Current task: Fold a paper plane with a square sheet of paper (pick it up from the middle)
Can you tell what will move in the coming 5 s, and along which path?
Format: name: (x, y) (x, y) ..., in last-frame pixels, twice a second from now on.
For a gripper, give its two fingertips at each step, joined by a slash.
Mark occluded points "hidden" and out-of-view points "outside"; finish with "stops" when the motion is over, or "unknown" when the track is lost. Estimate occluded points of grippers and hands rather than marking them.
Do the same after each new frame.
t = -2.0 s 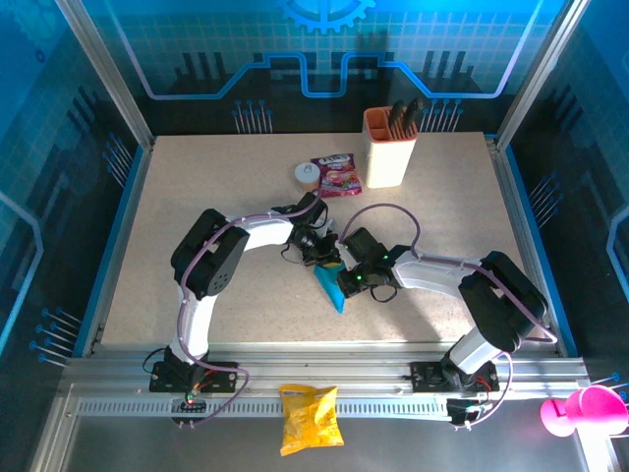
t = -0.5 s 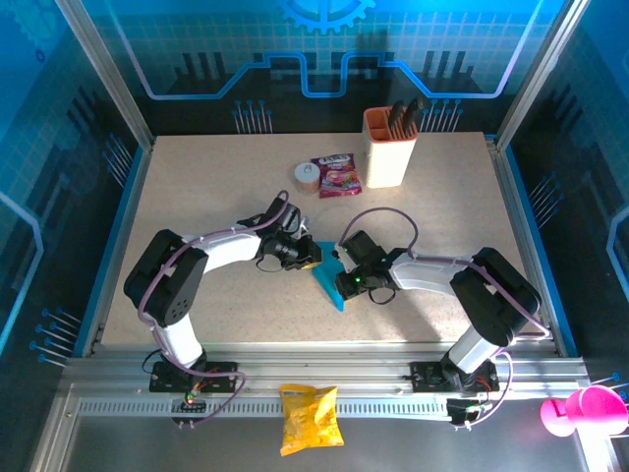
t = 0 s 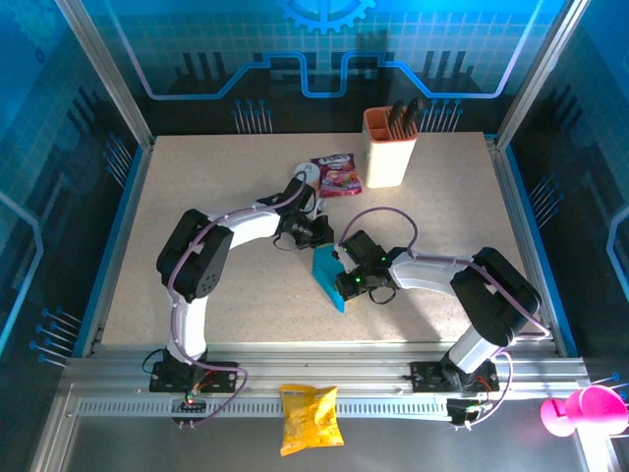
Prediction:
robot's left gripper: (331, 243)/(332, 242) (328, 252)/(328, 252) (328, 252)/(328, 252) (328, 252)/(328, 252) (328, 252)/(328, 252) (327, 252)/(327, 252) (317, 257)/(317, 257) (323, 273)/(324, 273) stops

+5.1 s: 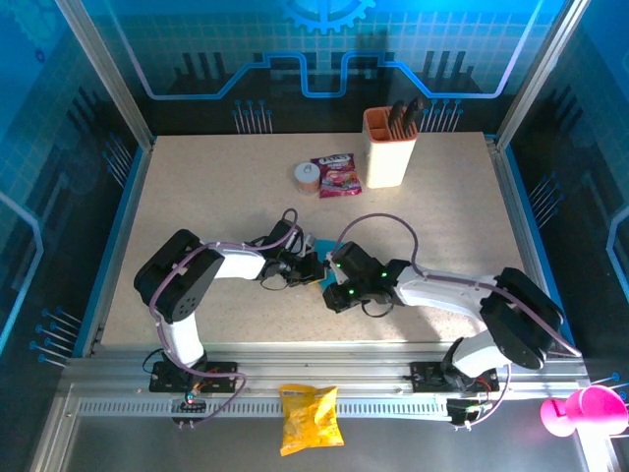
robot's left gripper: (325, 277)/(325, 277) (325, 277)/(325, 277) (325, 277)/(325, 277) (327, 272)/(327, 272) (330, 288)/(330, 288) (328, 287)/(329, 287) (312, 268)/(312, 268) (298, 259)/(298, 259) (321, 271)/(322, 271) (327, 274)/(328, 273) (329, 276)/(330, 276)
robot's right gripper: (328, 300)/(331, 299) (324, 297)/(326, 297) (333, 302)/(333, 302) (334, 301)/(335, 301) (334, 301)/(334, 301) (334, 302)/(334, 302) (333, 302)/(333, 302) (331, 301)/(331, 301) (330, 301)/(330, 301) (333, 302)/(333, 302) (340, 308)/(340, 308)

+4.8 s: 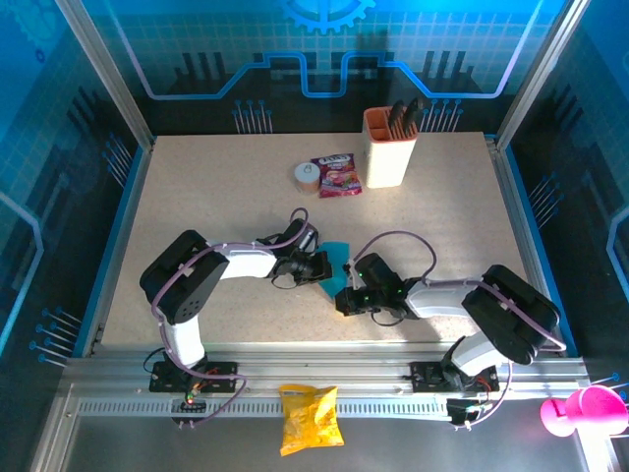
blue folded paper: (333, 269) (333, 268) (313, 273) (313, 282) (310, 281) (306, 280) stops
robot's left gripper: (329, 275)/(329, 275) (330, 274)/(331, 274) (312, 279)/(312, 279) (307, 272)/(311, 268) (305, 277)/(305, 277) (320, 288)/(320, 289) (325, 288)/(325, 288) (320, 293)/(320, 293) (303, 297)/(304, 297) (282, 296)/(282, 295) (299, 280)/(299, 280)
robot's right gripper: (337, 305)/(337, 305) (345, 314)/(346, 314) (370, 305)/(370, 305) (352, 298)/(352, 298) (339, 301)/(339, 301) (333, 297)/(333, 297) (332, 297)/(333, 297) (331, 297)/(331, 297) (331, 297)/(331, 297) (332, 294)/(332, 294) (335, 291)/(335, 291)

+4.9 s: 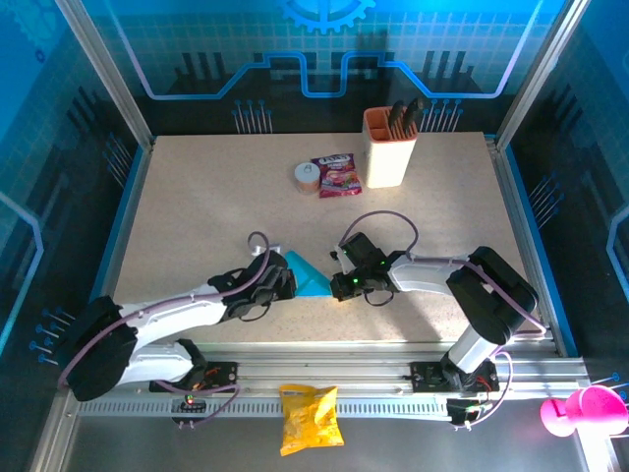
robot's left gripper: (291, 282)/(292, 282) (312, 292)/(312, 292) (312, 292)/(312, 292) (311, 292)/(312, 292) (311, 292)/(312, 292) (312, 292)/(312, 292) (311, 292)/(311, 292) (309, 293)/(309, 293) (318, 282)/(318, 282) (319, 283)/(319, 283) (292, 277)/(293, 277)
robot's right gripper: (335, 291)/(335, 291) (338, 293)/(338, 293) (330, 290)/(331, 290) (323, 296)/(323, 296) (329, 295)/(329, 295) (352, 293)/(352, 293) (349, 287)/(349, 287) (337, 288)/(337, 288) stops

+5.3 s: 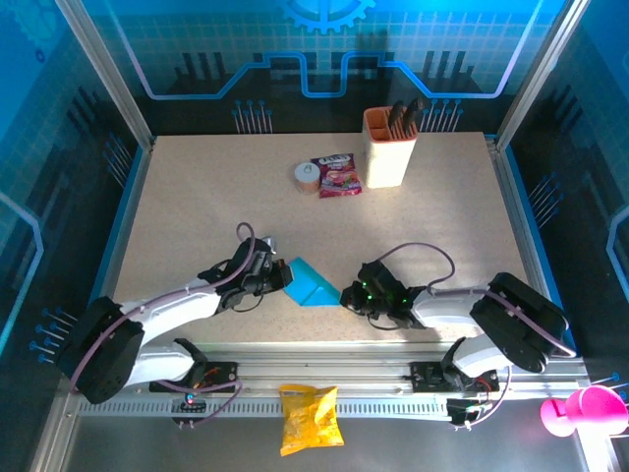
blue folded paper: (311, 286) (312, 288) (312, 288) (314, 289) (314, 289) (314, 289) (311, 285) (306, 282) (303, 280) (300, 279) (299, 276)
robot's left gripper: (289, 275)/(290, 275) (291, 297)/(300, 292) (298, 296)/(303, 293) (328, 279)/(329, 279) (337, 282)/(337, 282) (331, 280)/(332, 280) (325, 278)/(325, 277) (319, 272)/(319, 272) (308, 263)/(308, 263) (295, 255)/(296, 255) (291, 247)/(291, 247)
robot's right gripper: (343, 299)/(343, 299) (335, 284)/(335, 284) (336, 296)/(336, 296) (348, 301)/(348, 301) (349, 301)/(349, 301) (349, 302)/(349, 302) (346, 300)/(346, 300) (341, 298)/(342, 298) (339, 297)/(340, 297) stops

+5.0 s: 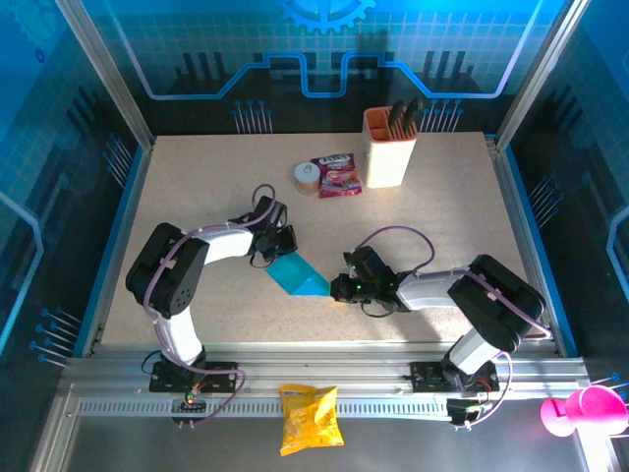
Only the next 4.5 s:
blue folded paper: (299, 276) (300, 282) (303, 290) stops
robot's left gripper: (291, 247)/(291, 247) (270, 232)/(271, 232) (275, 271)/(285, 266) (280, 301)/(290, 294) (287, 311)/(296, 306) (294, 310)/(302, 305) (297, 311)/(305, 306) (294, 312)/(303, 307) (292, 308)/(300, 303) (291, 306)/(298, 301)
robot's right gripper: (335, 294)/(336, 294) (335, 295)/(335, 295) (333, 297)/(333, 297) (323, 300)/(323, 300) stops

